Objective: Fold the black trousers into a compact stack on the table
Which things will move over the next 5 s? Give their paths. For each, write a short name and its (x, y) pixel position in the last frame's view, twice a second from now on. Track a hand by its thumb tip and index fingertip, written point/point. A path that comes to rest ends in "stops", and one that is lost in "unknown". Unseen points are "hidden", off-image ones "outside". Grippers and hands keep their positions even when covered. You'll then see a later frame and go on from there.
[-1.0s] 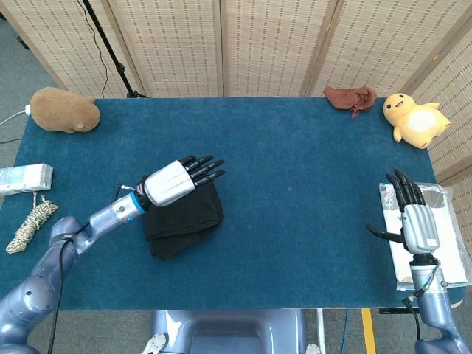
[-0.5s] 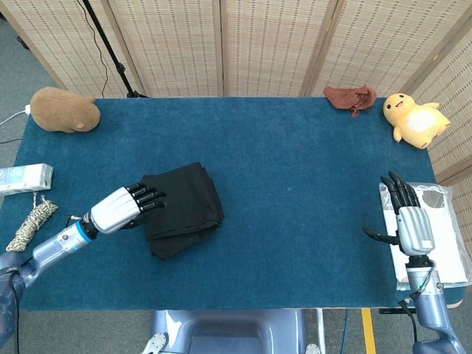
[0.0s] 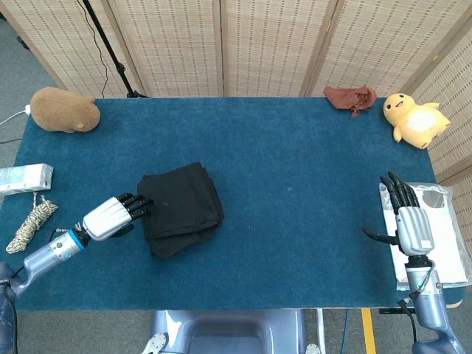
folded black trousers: (182, 209) (182, 209) (182, 209) (182, 209) (183, 208) (184, 207) (173, 202) (134, 224) (106, 247) (104, 255) (101, 258)
left robot hand: (133, 226)/(148, 212) (146, 226)/(158, 214) (146, 226)/(158, 214) (151, 227)/(170, 206) (155, 223)/(166, 210) (160, 219)/(167, 209) (150, 209)/(156, 198) (108, 234)/(115, 222) (76, 263)/(90, 246) (66, 275)/(86, 247) (50, 259)/(52, 216)
right robot hand: (362, 228)/(381, 177) (364, 227)/(382, 176) (365, 226)/(383, 176) (364, 227)/(382, 176) (363, 228)/(381, 176) (362, 228)/(381, 177) (360, 230)/(378, 178) (353, 233)/(367, 182) (347, 236)/(358, 185) (347, 238)/(359, 187) (355, 237)/(368, 186)

